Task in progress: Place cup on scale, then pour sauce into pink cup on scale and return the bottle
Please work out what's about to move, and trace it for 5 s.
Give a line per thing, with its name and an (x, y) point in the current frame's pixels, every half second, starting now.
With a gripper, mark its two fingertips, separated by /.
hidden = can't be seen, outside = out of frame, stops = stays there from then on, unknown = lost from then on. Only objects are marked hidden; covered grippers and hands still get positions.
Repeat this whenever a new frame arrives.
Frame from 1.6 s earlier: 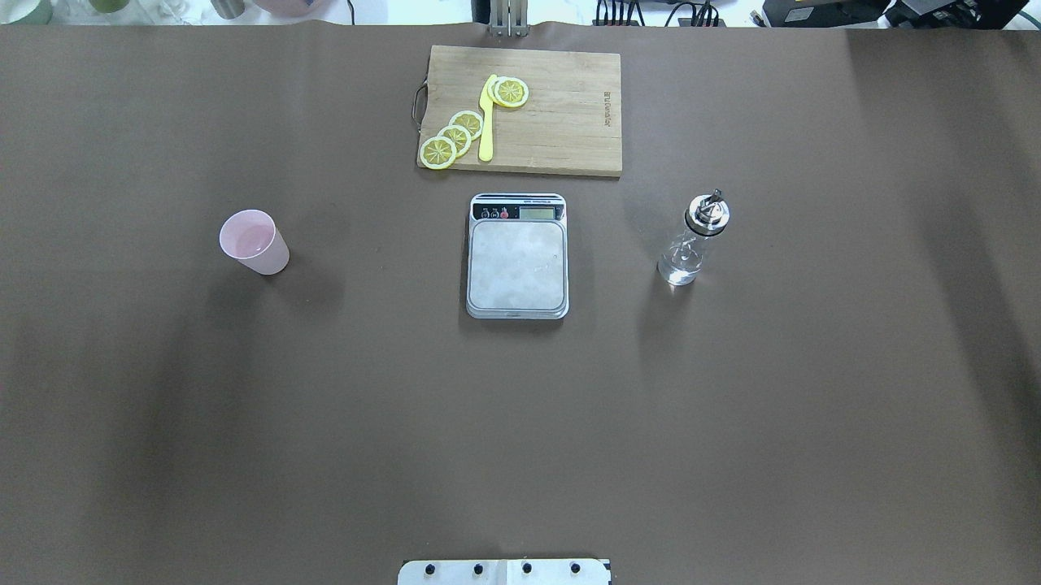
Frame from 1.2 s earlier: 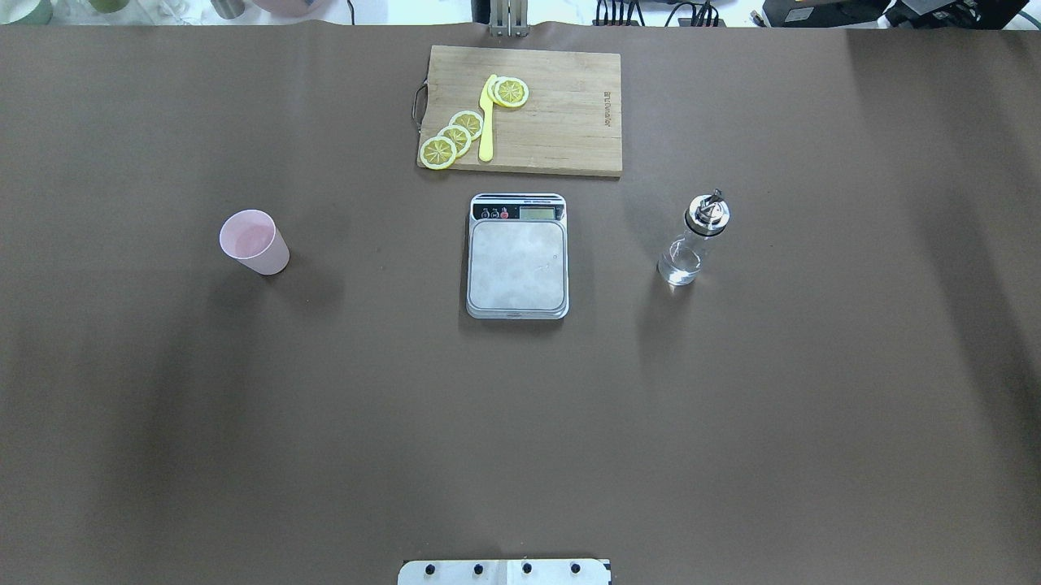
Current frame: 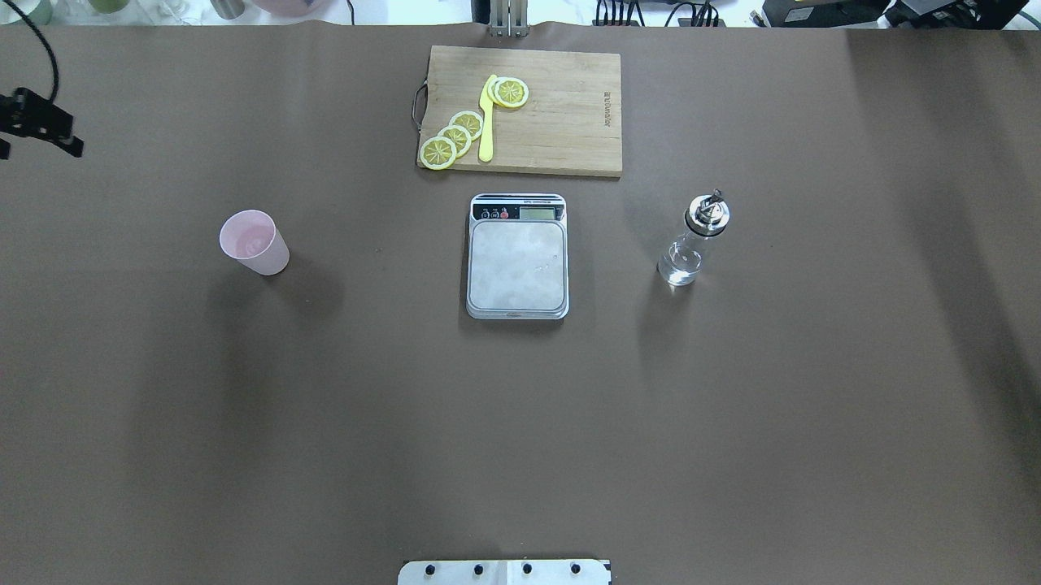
pink cup: (254, 242) (254, 242) (254, 242) (254, 242) (290, 226) (386, 208) (497, 230) (512, 232) stops
robot's left gripper: (7, 152)/(76, 151) (175, 213)/(239, 208) (196, 229)/(252, 224) (211, 235)/(246, 231) (241, 225)/(243, 225) (333, 201)/(334, 200) (469, 233)/(470, 233) (484, 234)/(486, 234) (465, 241)/(486, 230) (329, 222)/(395, 200) (224, 194)/(295, 178)
robot's right gripper: outside outside outside outside outside outside outside outside outside outside (913, 141)/(984, 132)

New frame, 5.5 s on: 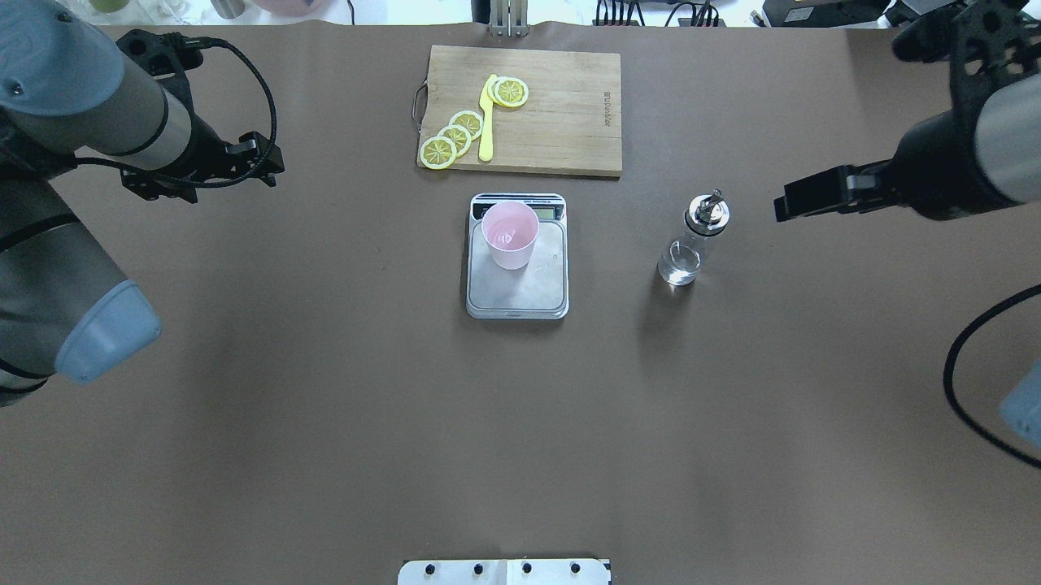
glass bottle with metal spout: (693, 240) (693, 240) (693, 240) (693, 240) (693, 240) (693, 240) (693, 240) (693, 240) (693, 240) (691, 236) (696, 210)
robot's right gripper: (778, 213)/(853, 205) (725, 303)/(798, 288) (730, 328)/(794, 311) (698, 305)/(757, 289) (682, 282)/(741, 264) (675, 262)/(734, 245) (668, 254)/(725, 237) (663, 244)/(720, 227) (660, 235)/(714, 220) (659, 233)/(710, 219) (666, 207)/(705, 192)

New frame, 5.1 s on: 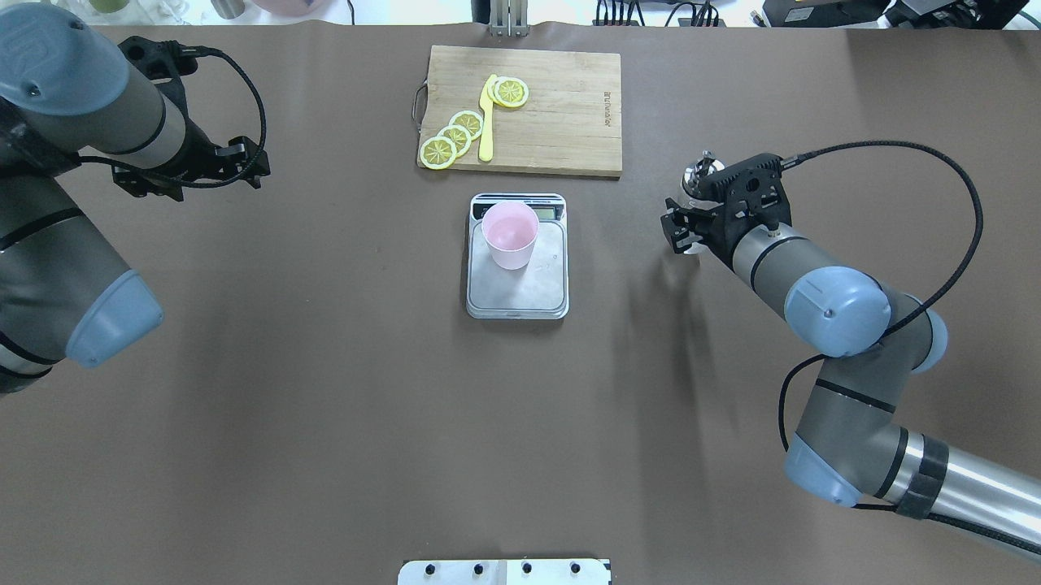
glass bottle with metal spout: (696, 206) (682, 181) (662, 191) (657, 184) (656, 168) (647, 151) (646, 145) (655, 141) (681, 129) (706, 117) (732, 124)
robot's right gripper: (667, 201)/(707, 185) (656, 177)/(696, 149) (632, 198)/(662, 166) (635, 187)/(651, 155) (639, 169)/(646, 141) (633, 149)/(634, 122) (633, 144)/(632, 119) (630, 146)/(635, 120) (620, 154)/(638, 125) (656, 122)/(693, 89) (746, 113)/(794, 91)

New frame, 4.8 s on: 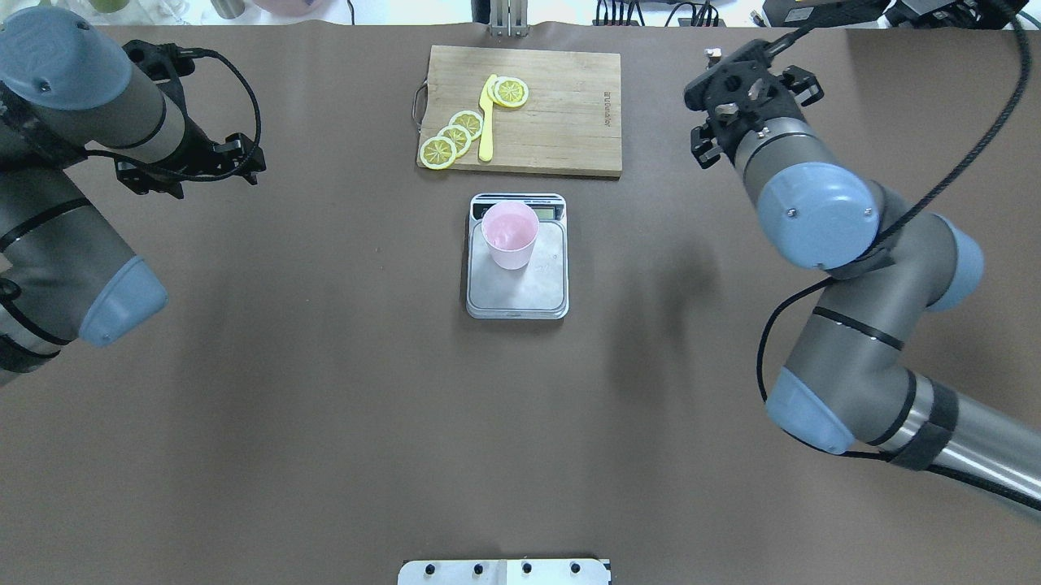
glass bottle with metal spout: (721, 111) (746, 140) (771, 170) (781, 193) (768, 203) stops
robot's left gripper: (181, 190)/(249, 179) (181, 187)/(250, 175) (181, 187)/(250, 175) (180, 188)/(249, 176) (180, 188)/(248, 177) (177, 189)/(245, 178) (174, 188)/(242, 176) (163, 178)/(232, 169) (64, 121)/(143, 125) outside outside
robot's right gripper: (710, 110)/(755, 81) (773, 125)/(820, 112) (776, 161)/(816, 156) (747, 188)/(785, 180) (738, 196)/(778, 183) (729, 201)/(783, 182) (774, 239)/(828, 219) (827, 263)/(879, 243) (940, 218)/(995, 197) outside outside

